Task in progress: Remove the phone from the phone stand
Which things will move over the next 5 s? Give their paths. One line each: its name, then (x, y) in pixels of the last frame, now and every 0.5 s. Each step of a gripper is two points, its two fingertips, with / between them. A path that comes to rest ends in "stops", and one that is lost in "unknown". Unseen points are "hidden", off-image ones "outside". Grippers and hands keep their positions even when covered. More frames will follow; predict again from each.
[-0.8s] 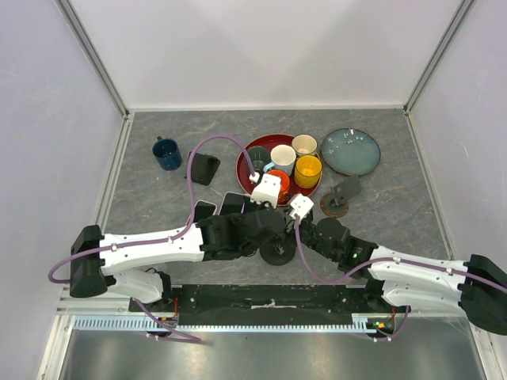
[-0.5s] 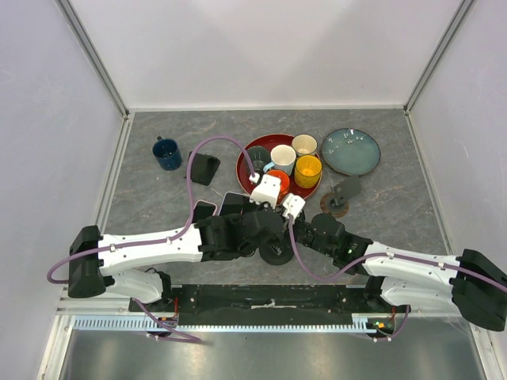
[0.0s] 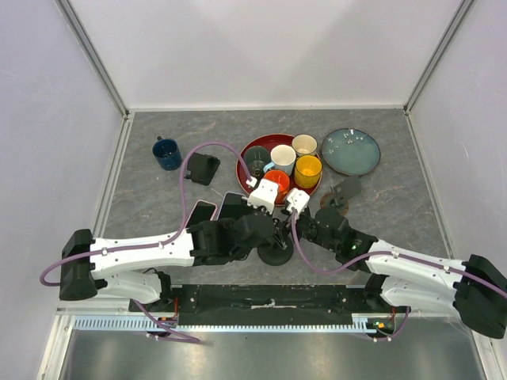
black phone: (273, 223) (273, 223) (266, 221) (250, 214) (247, 215) (238, 212) hidden (163, 215) (162, 215) (164, 215) (167, 214)
black round-base phone stand: (276, 239) (275, 241) (275, 239) (274, 236) (274, 236) (275, 237) (281, 236) (285, 235) (287, 235) (290, 235) (296, 233)
robot's left gripper: (264, 207)/(268, 208) (266, 209)/(270, 210) (266, 208)/(269, 210) (255, 204)/(258, 206) (250, 204)/(252, 206) (243, 202)/(245, 204) (202, 194)/(205, 194) (162, 193)/(165, 193) (162, 197)/(165, 198) (163, 199)/(167, 200) (163, 201)/(177, 204)
robot's right gripper: (267, 229)/(281, 210) (264, 230)/(274, 213) (264, 229)/(268, 222) (265, 227)/(269, 219) (265, 228)/(269, 220) (266, 229)/(270, 221) (273, 227)/(278, 220) (278, 226)/(283, 219) (279, 226)/(285, 219) (281, 226)/(287, 219) (289, 224)/(296, 217)

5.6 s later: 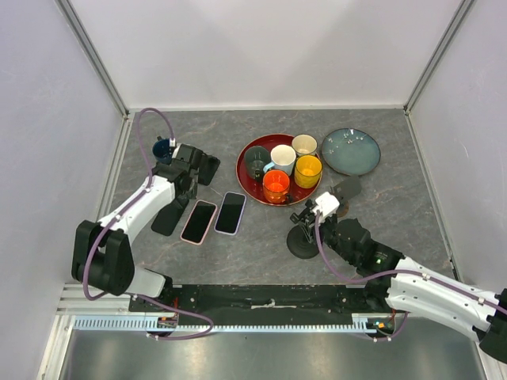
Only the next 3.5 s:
black round-base phone stand: (303, 231) (311, 229) stops
robot's left gripper: (159, 193)/(183, 194) (159, 183)/(186, 180) (151, 178)/(180, 177) (147, 183)/(176, 182) (141, 185)/(171, 185) (116, 186)/(148, 185) (81, 199)/(115, 192) (74, 202)/(106, 193)
robot's right gripper: (299, 219)/(307, 214) (313, 212)/(321, 208) (314, 214)/(322, 211) (307, 212)/(328, 204) (306, 215)/(331, 203) (322, 203)/(349, 192) (385, 188)/(415, 188) (393, 188)/(425, 191)

